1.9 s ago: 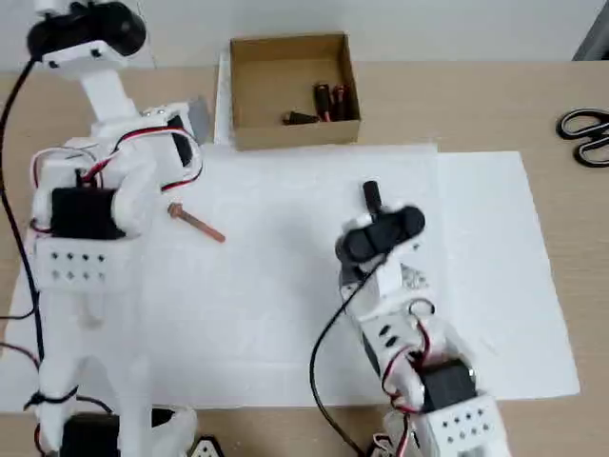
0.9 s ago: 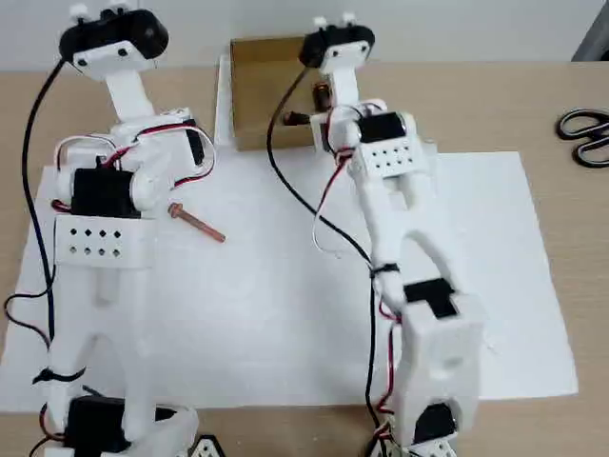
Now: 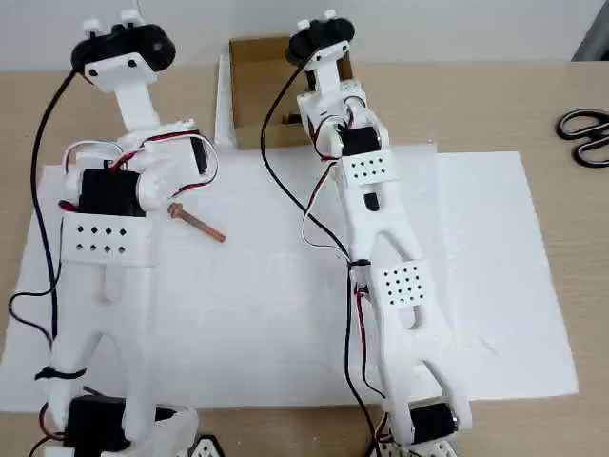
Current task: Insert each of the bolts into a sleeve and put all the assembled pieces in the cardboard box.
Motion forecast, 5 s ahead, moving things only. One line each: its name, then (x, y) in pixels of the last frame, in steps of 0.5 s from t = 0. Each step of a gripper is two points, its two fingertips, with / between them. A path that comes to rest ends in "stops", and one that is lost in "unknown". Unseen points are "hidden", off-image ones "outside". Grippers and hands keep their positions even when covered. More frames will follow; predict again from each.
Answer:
left gripper: (162, 148)/(198, 139) (162, 148)/(198, 139) (162, 148)/(198, 139) (161, 153)/(198, 145) (160, 168)/(196, 160) (159, 185)/(195, 176) (161, 195)/(196, 187) (163, 205)/(197, 197) stops
right gripper: (304, 103)/(321, 96) (302, 112)/(318, 103) (301, 112)/(322, 101) (312, 108)/(340, 101) (332, 132)/(361, 128) (344, 162)/(374, 158) (350, 174)/(380, 171) (355, 187)/(387, 183) (358, 195)/(389, 191) (358, 198)/(386, 194) (357, 200)/(383, 196)

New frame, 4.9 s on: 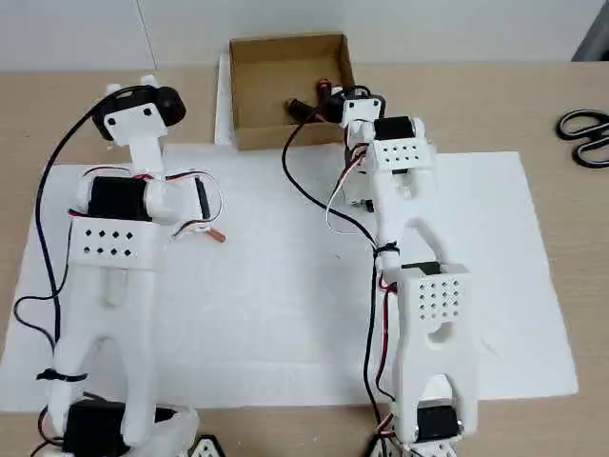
copper bolt: (196, 223) (194, 224) (192, 225) (192, 225) (192, 225) (192, 225) (192, 225) (192, 225) (190, 228) (187, 233) (189, 235)
black sleeve: (372, 196) (372, 196) (375, 198) (387, 207) hidden (439, 304) (450, 307) stops
left gripper: (164, 211)/(198, 203) (160, 199)/(195, 190) (155, 187)/(191, 177) (150, 190)/(181, 177) (159, 219)/(178, 210) (162, 224)/(178, 221) (170, 236)/(186, 232) (171, 227)/(193, 218) (167, 230)/(191, 219) (161, 235)/(183, 225) (166, 238)/(186, 228)
right gripper: (357, 200)/(383, 196) (360, 198)/(382, 195) (365, 199)/(385, 196) (380, 220)/(400, 217) (400, 282)/(422, 280) (429, 300)/(451, 301) (440, 301)/(462, 304) stops

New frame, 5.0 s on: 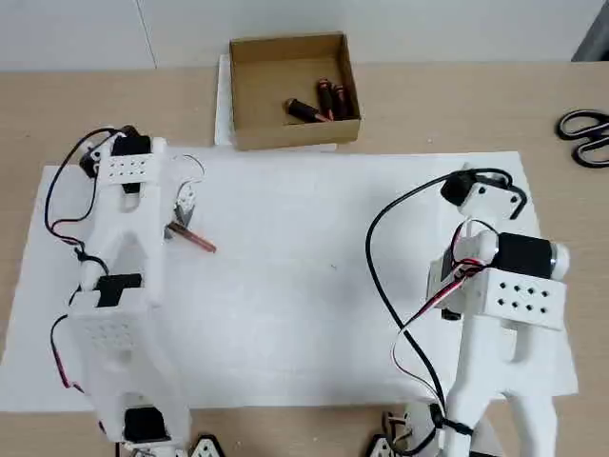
copper bolt: (189, 235) (196, 242) (204, 248) (205, 249) (202, 236) (218, 177) (206, 119) (184, 164) (186, 223) (205, 243) (233, 257)
black sleeve: (452, 305) (452, 304) (453, 303) (453, 301) (454, 296) hidden (379, 254) (383, 279) (358, 292) (312, 285) (295, 294)
white paper sheet: (292, 266) (300, 273) (307, 281) stops
left gripper: (166, 238)/(186, 228) (176, 244)/(195, 236) (187, 250)/(205, 243) (189, 248)/(204, 242) (189, 232)/(202, 228) (205, 169)/(217, 164) (193, 103)/(209, 100) (170, 143)/(190, 141) (169, 206)/(191, 201) (185, 232)/(209, 224) (213, 245)/(237, 238)
right gripper: (442, 300)/(463, 303) (442, 299)/(464, 302) (442, 298)/(464, 301) (442, 296)/(464, 299) (443, 291)/(465, 294) (431, 264)/(454, 264) (382, 256)/(406, 250) (368, 283)/(394, 273) (342, 296)/(367, 283) (297, 287)/(320, 274) (279, 298)/(303, 285)

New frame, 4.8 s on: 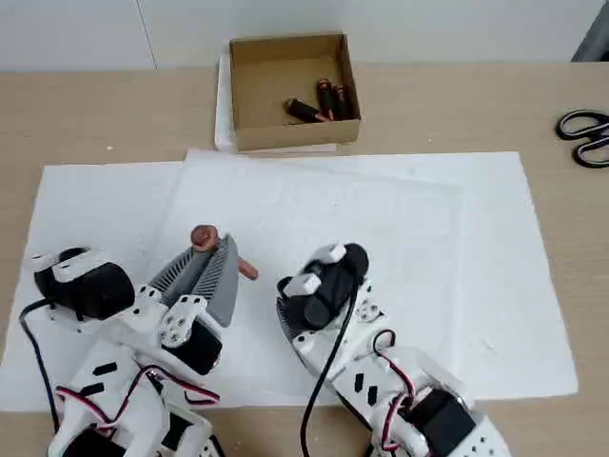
copper bolt: (225, 253) (245, 261) (267, 270) (285, 285) (284, 291) (284, 291) (293, 294) (296, 295) (299, 295) (307, 289) (326, 272)
black sleeve: (294, 293) (294, 297) (289, 302) (290, 298) (287, 297) (287, 297) (293, 294) (294, 293) (296, 293) (304, 286) (324, 269)
left gripper: (205, 242)/(229, 234) (226, 250)/(249, 243) (249, 257)/(271, 253) (267, 270)/(287, 268) (265, 276)/(285, 275) (265, 276)/(286, 275) (265, 271)/(295, 288) (259, 260)/(304, 278) (247, 249)/(283, 256) (221, 243)/(233, 244) (208, 252)/(214, 252)
right gripper: (279, 298)/(302, 284) (277, 300)/(302, 286) (272, 305)/(296, 288) (277, 304)/(298, 285) (274, 304)/(295, 285) (274, 304)/(295, 285) (276, 300)/(299, 281) (277, 298)/(301, 280) (276, 297)/(301, 279) (284, 289)/(309, 274) (305, 269)/(330, 258)

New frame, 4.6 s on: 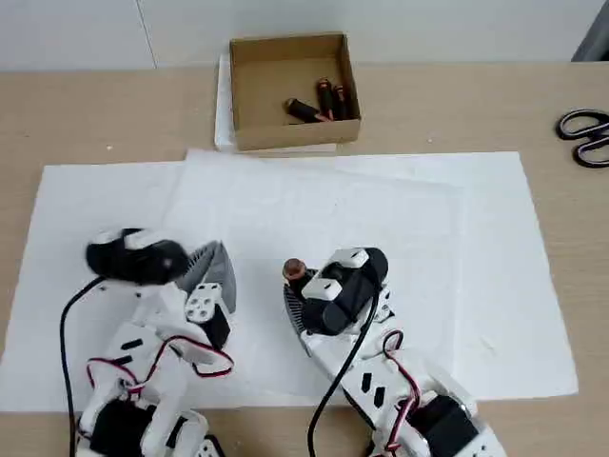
copper bolt: (308, 288) (331, 268) (353, 249) (369, 215) (357, 125) (341, 109) (323, 112) (305, 115) (299, 115) stops
black sleeve: (305, 285) (328, 265) (351, 246) (367, 212) (357, 121) (340, 106) (321, 110) (302, 113) (296, 115) stops
left gripper: (215, 242)/(222, 242) (206, 255)/(213, 255) (197, 268)/(203, 268) (189, 279)/(196, 278) stops
right gripper: (285, 287)/(311, 272) (310, 265)/(335, 254) (334, 244)/(359, 236) (352, 210)/(377, 205) (344, 125)/(366, 118) (329, 110)/(351, 101) (313, 111)/(335, 101) (296, 113)/(318, 102) (293, 103)/(323, 93) (305, 84)/(335, 76) (343, 74)/(374, 70)

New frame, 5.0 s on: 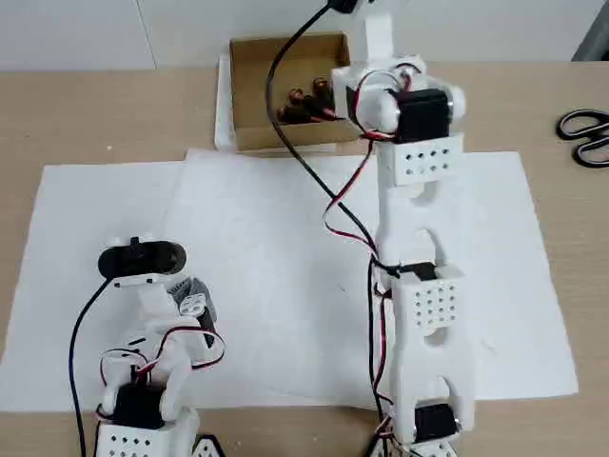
right gripper: (343, 74)/(374, 70) (371, 38)/(406, 35) (401, 44)/(434, 42) (425, 146)/(448, 145) (423, 249)/(440, 247) (404, 277)/(416, 273) (402, 279)/(412, 276) stops

